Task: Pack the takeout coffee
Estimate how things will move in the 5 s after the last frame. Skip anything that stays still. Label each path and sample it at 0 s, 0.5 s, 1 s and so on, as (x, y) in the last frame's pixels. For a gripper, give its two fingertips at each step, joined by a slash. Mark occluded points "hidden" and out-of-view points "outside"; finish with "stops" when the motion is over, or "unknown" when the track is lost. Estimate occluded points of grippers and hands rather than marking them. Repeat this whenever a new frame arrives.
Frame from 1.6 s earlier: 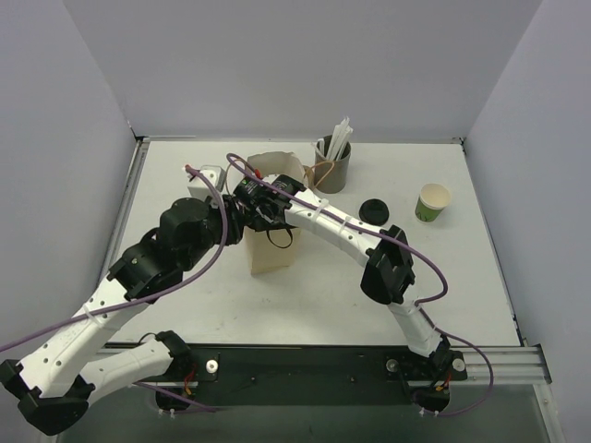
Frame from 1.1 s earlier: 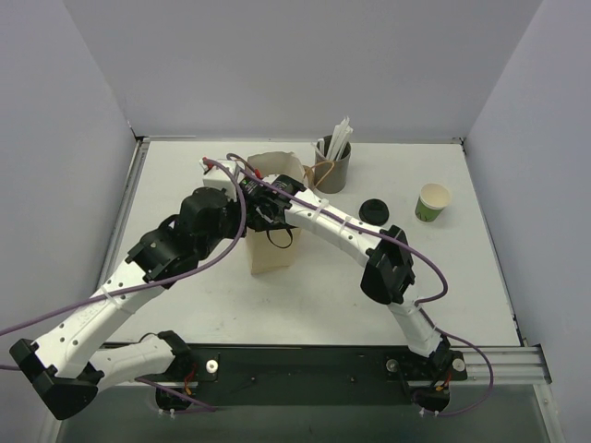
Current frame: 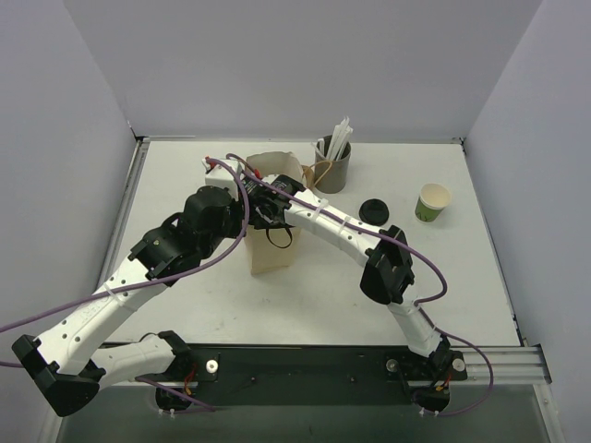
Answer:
brown paper bag: (274, 212) (274, 215) (274, 217) (274, 220) (275, 223) stops
robot's left gripper: (241, 212)/(241, 212) (238, 214)/(239, 214) (235, 216)/(236, 216) (235, 218)/(235, 218) (235, 218)/(236, 218) (236, 219)/(236, 219) (236, 218)/(237, 218) (240, 217)/(240, 217) (241, 211)/(251, 213) (234, 205)/(251, 209) (232, 202)/(249, 205)
robot's right gripper: (258, 243)/(282, 240) (257, 244)/(283, 241) (255, 247)/(286, 244) (254, 246)/(287, 244) (254, 244)/(287, 242) (253, 234)/(287, 233) (249, 214)/(285, 215) (250, 175)/(286, 177) (351, 162)/(385, 174) (419, 203)/(445, 220) (356, 154)/(372, 158)

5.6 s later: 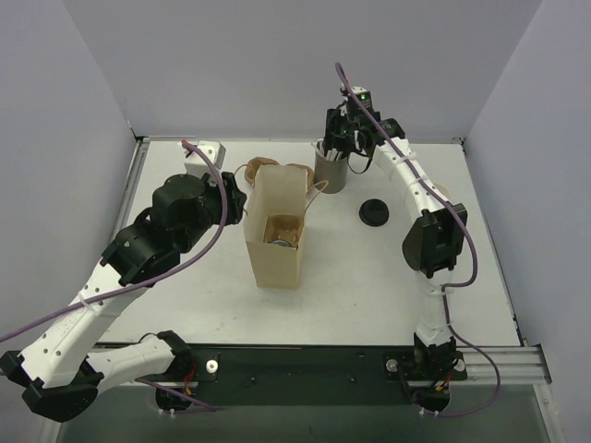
robot's right gripper: (324, 143)/(337, 144) (315, 140)/(327, 140) (311, 143)/(321, 142) (310, 135)/(321, 134) (314, 133)/(325, 133) (324, 123)/(335, 124) (323, 132)/(333, 133) (323, 142)/(330, 142) (330, 137)/(330, 137) (339, 120)/(339, 120) (355, 95)/(355, 95)

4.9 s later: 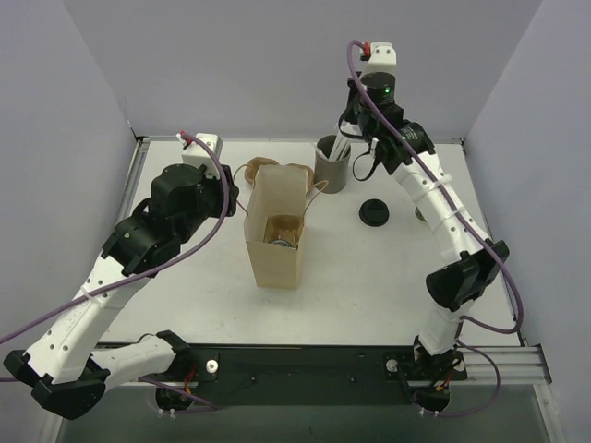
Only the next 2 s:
white wrapped straw: (341, 138) (337, 134) (294, 192) (285, 217) (294, 215)
robot's left gripper: (221, 186)/(238, 188) (203, 189)/(221, 190) (198, 198)/(216, 198) (187, 202)/(224, 201) (182, 220)/(219, 215)
robot's right gripper: (353, 96)/(353, 96) (359, 112)/(359, 112) (292, 170)/(293, 170) (265, 176)/(302, 163) (369, 170)/(408, 178)

